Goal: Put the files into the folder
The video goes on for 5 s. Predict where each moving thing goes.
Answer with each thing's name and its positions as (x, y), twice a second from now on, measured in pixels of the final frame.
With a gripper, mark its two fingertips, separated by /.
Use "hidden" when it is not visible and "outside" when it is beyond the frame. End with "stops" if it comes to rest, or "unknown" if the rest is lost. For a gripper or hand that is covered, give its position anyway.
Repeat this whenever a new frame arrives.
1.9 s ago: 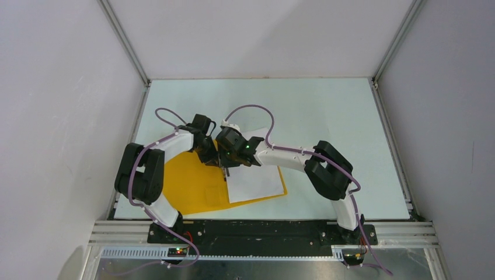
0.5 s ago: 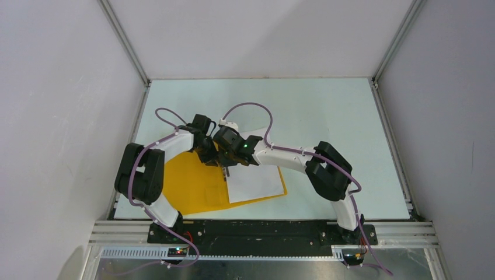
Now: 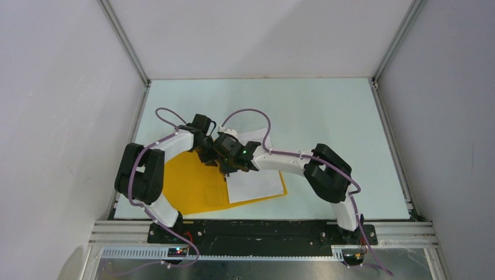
robot's left gripper: (218, 165)/(221, 163) (218, 165)/(221, 164) (218, 166)/(222, 164) (221, 165)/(223, 164) (223, 167)/(223, 167) (223, 167)/(223, 167) (224, 169)/(224, 169) stops
robot's right gripper: (222, 170)/(223, 170) (224, 173)/(226, 173) (226, 176)/(227, 176) (226, 177)/(228, 177) (228, 177)/(229, 177) (228, 178)/(229, 178) (229, 177)/(230, 177) (229, 178)/(231, 178) (230, 177)/(234, 178) (231, 177)/(236, 178) (238, 178)/(241, 179)

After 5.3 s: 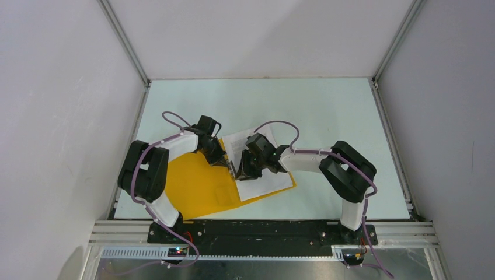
robot's right gripper: (236, 178)/(239, 179) (229, 169)/(233, 171) (230, 170)/(235, 172) (229, 171)/(232, 173) (230, 172)/(230, 172) (231, 174)/(231, 174) (233, 177)/(233, 177) stops

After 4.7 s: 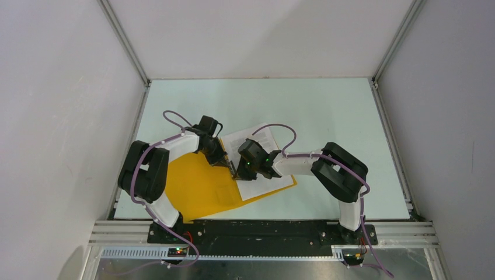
robot's right gripper: (236, 178)/(236, 178) (236, 177)/(236, 177) (235, 176)/(235, 176) (235, 177)/(235, 177) (236, 177)/(236, 177) (237, 177)/(237, 177) (236, 178)/(236, 178) (235, 178)/(235, 178) (235, 178)/(235, 178) (234, 180)/(237, 180) (238, 180)/(246, 180)

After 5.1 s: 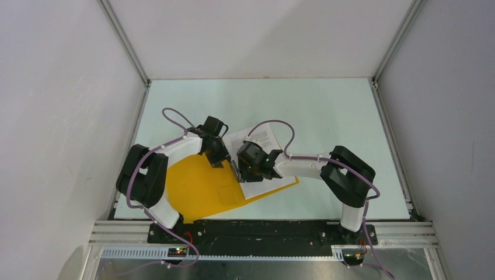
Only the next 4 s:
yellow folder: (229, 170) (229, 170) (232, 168) (238, 163) (244, 161) (255, 159) (260, 160) stops
white printed paper: (258, 160) (258, 160) (261, 159) (268, 156) (266, 158) (264, 161) hidden hidden hidden
robot's left gripper: (223, 166)/(230, 162) (172, 148)/(189, 133) (153, 178)/(168, 160) (174, 168)/(189, 153) (195, 139)/(211, 127) (231, 130)/(249, 124) (262, 138)/(278, 133) (265, 153)/(281, 148) (244, 129)/(264, 127)
robot's right gripper: (239, 180)/(248, 180) (231, 167)/(246, 162) (234, 166)/(246, 160) (241, 161)/(251, 159) (227, 163)/(240, 163) (268, 140)/(281, 146) (300, 140)/(312, 148) (303, 144)/(317, 153) (291, 143)/(306, 150)

